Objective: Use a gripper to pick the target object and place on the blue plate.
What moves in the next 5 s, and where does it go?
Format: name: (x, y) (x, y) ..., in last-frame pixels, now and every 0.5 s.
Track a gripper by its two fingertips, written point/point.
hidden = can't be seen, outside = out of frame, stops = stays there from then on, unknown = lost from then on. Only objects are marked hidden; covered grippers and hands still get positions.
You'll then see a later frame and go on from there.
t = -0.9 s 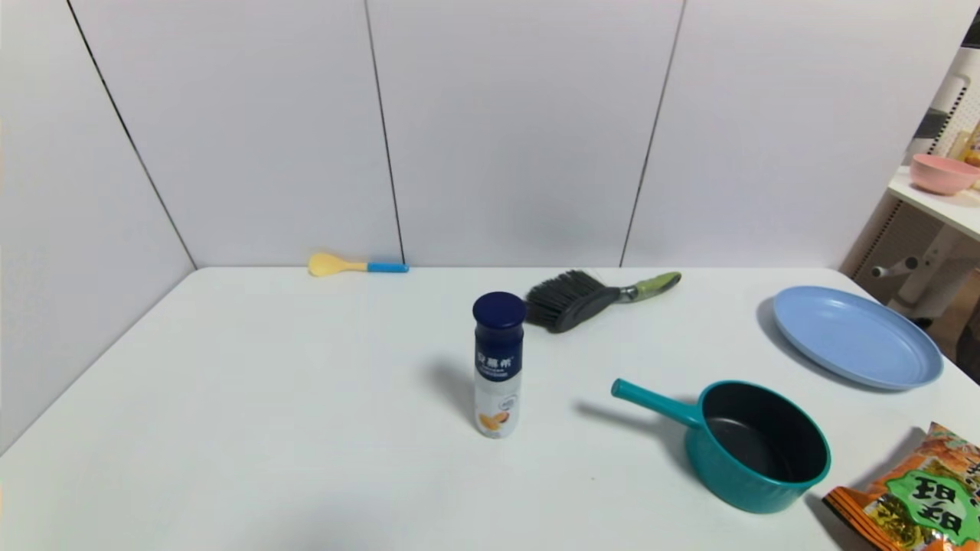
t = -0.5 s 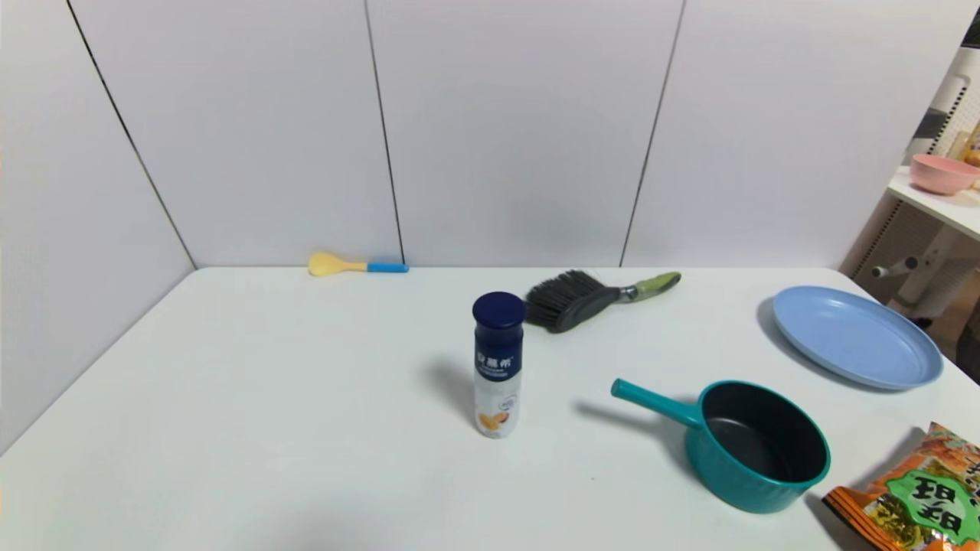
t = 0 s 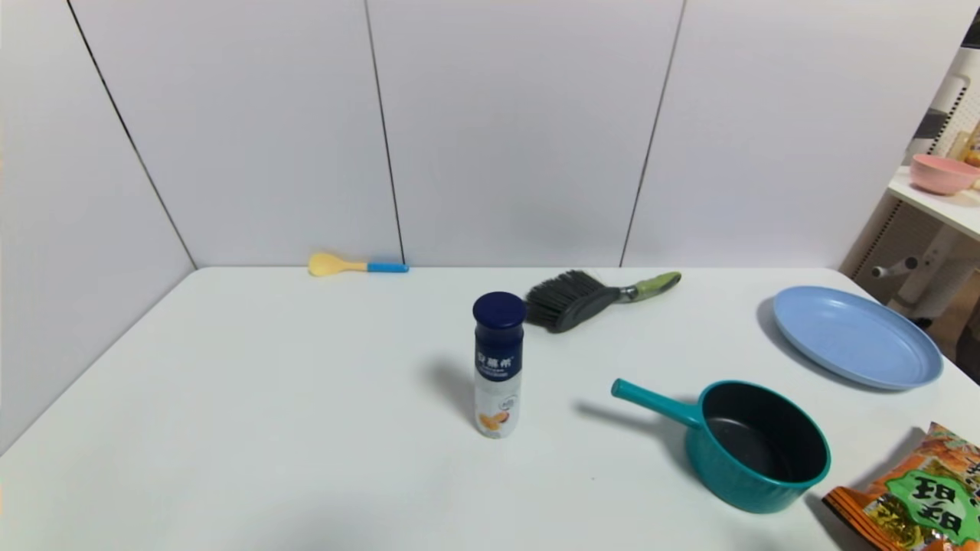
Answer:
teal saucepan: (747, 442) (747, 442) (747, 442) (747, 442) (747, 442) (747, 442) (747, 442) (747, 444) (756, 433) (796, 380) (836, 326)
black robot gripper: outside outside (774, 414)/(773, 408) (749, 430)/(747, 424) (733, 434)/(730, 428) (737, 438)/(734, 432) (742, 442)/(734, 430) (755, 459)/(729, 423) (771, 452)/(740, 410) (803, 394)/(782, 358) (835, 337)/(824, 306)

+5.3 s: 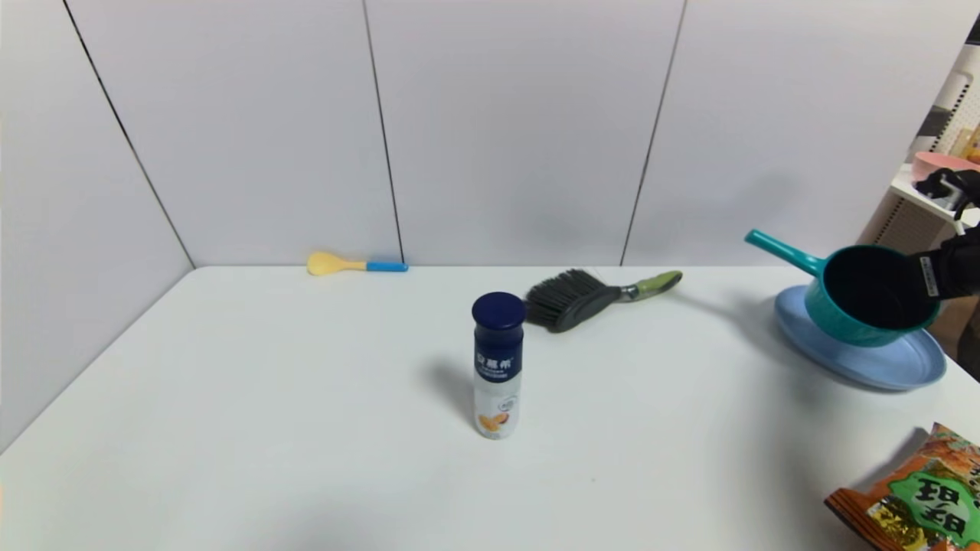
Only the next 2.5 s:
teal saucepan: (862, 291) (856, 299) (844, 311) (837, 317) stops

